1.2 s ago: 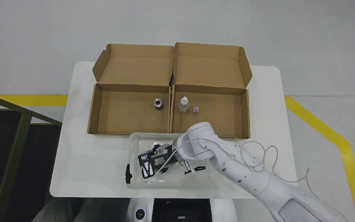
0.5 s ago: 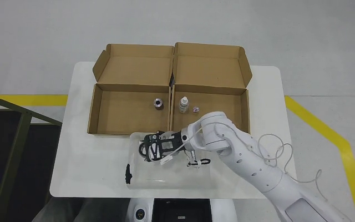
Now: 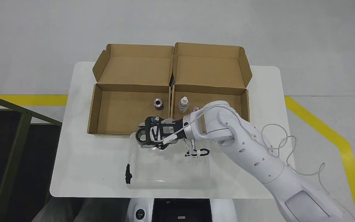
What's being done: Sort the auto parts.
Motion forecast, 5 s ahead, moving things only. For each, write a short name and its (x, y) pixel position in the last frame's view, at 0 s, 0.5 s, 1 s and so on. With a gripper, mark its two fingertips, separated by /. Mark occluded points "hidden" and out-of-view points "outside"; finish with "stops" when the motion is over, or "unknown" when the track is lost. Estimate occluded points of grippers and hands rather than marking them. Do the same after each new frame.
black cylindrical metal sleeve: (144, 136) (145, 120) (149, 114) (151, 114) (152, 116) (152, 119) (152, 122) stops
robot's right gripper: (142, 146)/(142, 129) (143, 131)/(144, 114) (147, 123)/(148, 108) (149, 122)/(150, 107) (150, 124)/(151, 110) (151, 126)/(151, 112) (152, 128)/(152, 114) (153, 129)/(152, 114) (151, 128)/(150, 112) (146, 124)/(145, 105) (152, 122)/(153, 101)

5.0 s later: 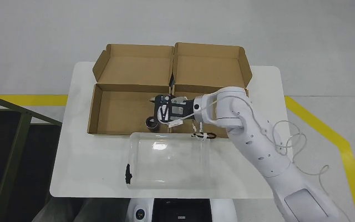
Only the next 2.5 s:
robot's right gripper: (152, 122)/(153, 101) (173, 120)/(179, 98) (203, 122)/(217, 99) (222, 122)/(246, 97) (234, 130)/(269, 101) (235, 132)/(270, 102)

